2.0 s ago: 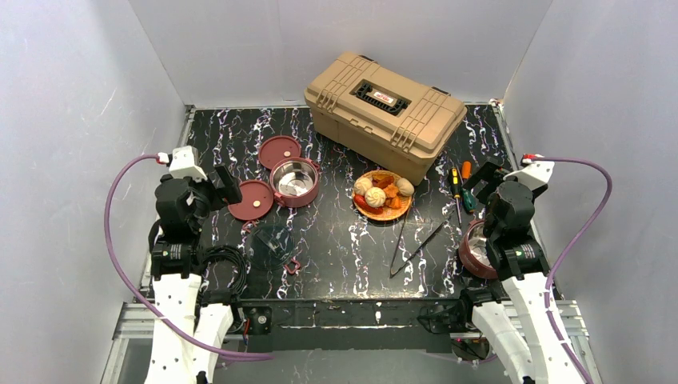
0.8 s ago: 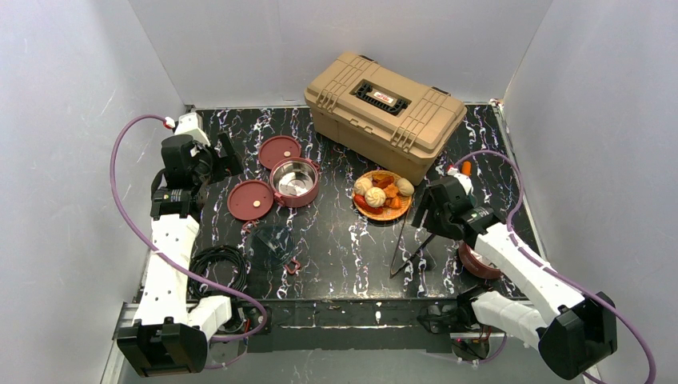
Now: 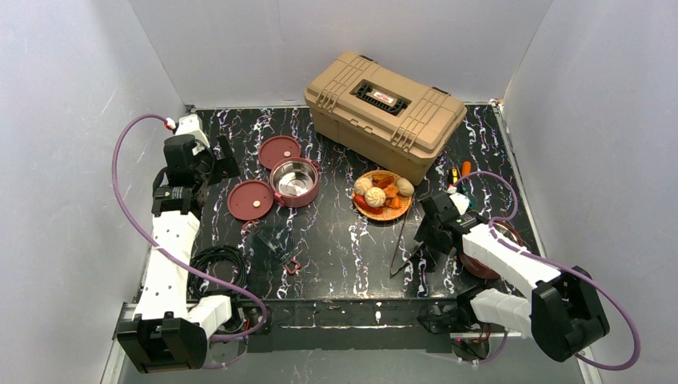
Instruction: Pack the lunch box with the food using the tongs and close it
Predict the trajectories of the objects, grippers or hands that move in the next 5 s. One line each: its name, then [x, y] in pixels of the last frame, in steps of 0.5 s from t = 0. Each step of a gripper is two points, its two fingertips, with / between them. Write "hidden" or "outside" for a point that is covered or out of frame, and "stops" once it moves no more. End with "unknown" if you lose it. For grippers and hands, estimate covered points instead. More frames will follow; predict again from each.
metal tongs: [410, 245] [409, 245] [395, 240] [381, 235] [354, 249] [346, 255] [346, 255] [346, 255] [345, 253] [341, 241] [349, 218]
robot's right gripper: [420, 237]/[436, 245] [428, 241]/[434, 244] [439, 241]/[439, 241] [427, 226]/[427, 226] [361, 235]/[361, 235] [351, 242]/[355, 239] [347, 255]/[368, 240] [348, 270]/[370, 251] [348, 267]/[365, 253] [344, 255]/[360, 244] [341, 240]/[357, 230]

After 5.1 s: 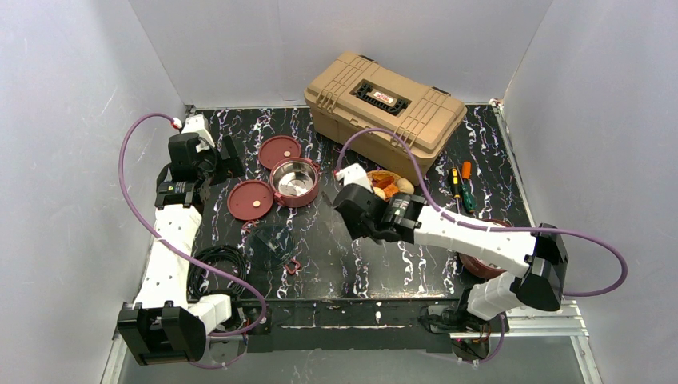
metal tongs: [352, 212] [375, 207] [381, 209] [388, 210] [386, 211] [386, 211] [386, 211] [380, 206] [329, 193] [314, 193] [311, 193]
beige food ball: hidden hidden hidden [363, 186] [363, 186] [363, 186] [363, 186] [354, 182] [302, 174] [293, 178] [294, 180]
robot's right gripper: [353, 225]/[368, 218] [378, 212]/[394, 208] [386, 216]/[403, 211] [386, 219]/[404, 215] [384, 224]/[402, 219] [384, 223]/[400, 219] [387, 220]/[399, 218] [377, 212]/[387, 209] [322, 199]/[332, 196] [315, 199]/[323, 195] [312, 197]/[326, 190]

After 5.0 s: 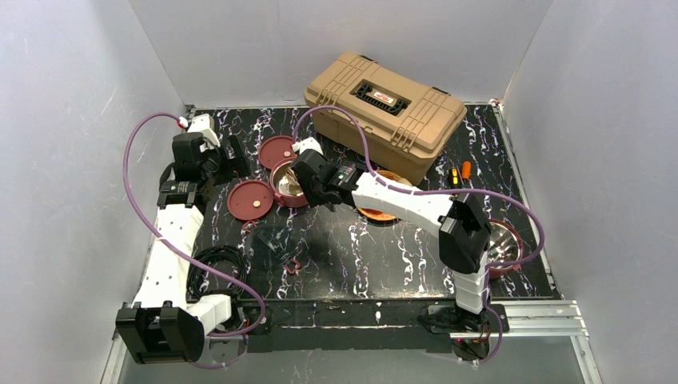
metal tongs: [311, 193] [312, 192] [319, 181] [337, 189] [355, 196] [361, 198] [358, 196] [342, 191] [320, 193] stops
beige food ball: hidden hidden hidden hidden hidden hidden hidden [325, 173] [301, 178] [302, 184] [303, 185]
robot's left gripper: [220, 170]/[250, 161] [220, 170]/[250, 161] [217, 171]/[247, 163] [216, 172]/[246, 164] [217, 173]/[247, 165] [217, 172]/[247, 164] [218, 173]/[248, 164] [216, 146]/[246, 137] [219, 163]/[249, 154] stops
robot's right gripper: [312, 196]/[325, 190] [312, 197]/[326, 190] [331, 182]/[348, 175] [366, 206]/[382, 198] [368, 207]/[383, 199] [371, 211]/[384, 204] [375, 207]/[383, 203] [336, 195]/[343, 192] [321, 199]/[328, 195] [320, 201]/[334, 194] [319, 199]/[334, 192]

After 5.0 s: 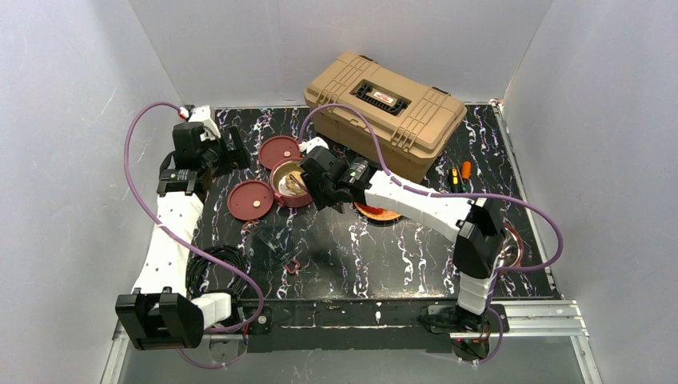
metal tongs: [318, 194] [345, 188] [378, 194] [411, 200] [418, 202] [419, 201] [420, 198] [392, 191] [334, 192] [322, 191] [316, 192]
beige food ball: hidden hidden hidden [405, 187] [405, 187] [405, 186] [408, 179] [372, 172] [301, 177] [290, 179] [288, 183]
robot's right gripper: [319, 200]/[334, 192] [351, 186]/[368, 179] [401, 199]/[418, 194] [417, 207]/[433, 203] [413, 205]/[428, 202] [416, 207]/[428, 205] [422, 202]/[427, 201] [392, 203]/[397, 202] [339, 200]/[343, 199] [325, 195]/[328, 194] [321, 199]/[325, 198]

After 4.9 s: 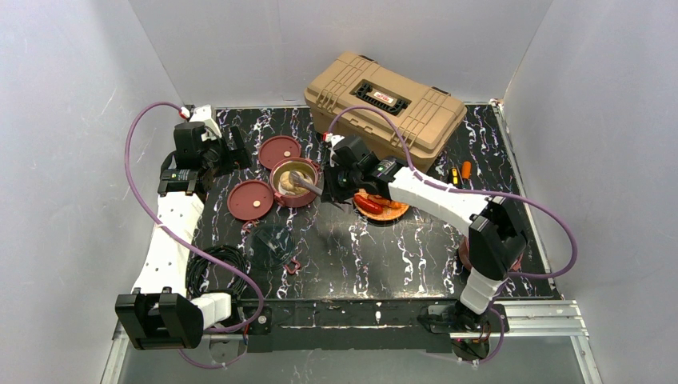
metal tongs: [317, 192] [315, 191] [315, 191] [332, 176] [399, 143] [453, 137] [472, 154] [469, 155] [464, 133] [469, 125] [468, 135]
robot's left gripper: [221, 163]/[251, 154] [221, 163]/[251, 154] [221, 163]/[251, 154] [223, 163]/[252, 154] [264, 165]/[293, 168] [284, 172]/[312, 177] [305, 177]/[331, 180] [368, 206]/[393, 207] [432, 224]/[457, 223] [451, 231]/[476, 230] [454, 234]/[472, 236]
robot's right gripper: [323, 198]/[327, 197] [319, 200]/[327, 198] [318, 198]/[330, 194] [333, 185]/[346, 181] [391, 159]/[406, 157] [441, 151]/[459, 152] [466, 170]/[482, 174] [461, 163]/[476, 168] [456, 150]/[472, 154] [464, 146]/[481, 148] [464, 154]/[481, 157]

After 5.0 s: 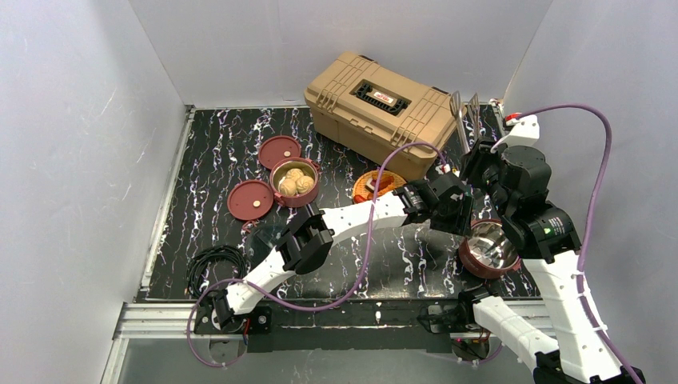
metal tongs: [468, 135] [465, 138] [465, 139] [464, 140] [462, 146] [434, 155] [411, 177] [403, 207] [397, 213] [389, 213] [386, 211]
large maroon steel-lined lunch box bowl: [488, 249] [488, 249] [487, 252] [465, 253] [418, 260] [356, 250] [328, 230] stops
robot's left gripper: [457, 232]/[471, 235] [458, 231]/[473, 236] [464, 237]/[468, 238] [450, 234]/[450, 235] [403, 239]/[404, 239] [341, 226]/[341, 227] [309, 212]/[309, 212] [309, 212]/[309, 212] [299, 201]/[317, 204] [271, 171]/[300, 170] [258, 173]/[289, 173]
robot's right gripper: [463, 155]/[480, 158] [461, 158]/[478, 161] [461, 159]/[477, 161] [460, 160]/[476, 162] [457, 163]/[473, 165] [433, 173]/[448, 171] [415, 198]/[428, 195] [410, 219]/[421, 216] [403, 224]/[415, 220] [394, 220]/[405, 213] [388, 219]/[397, 211]

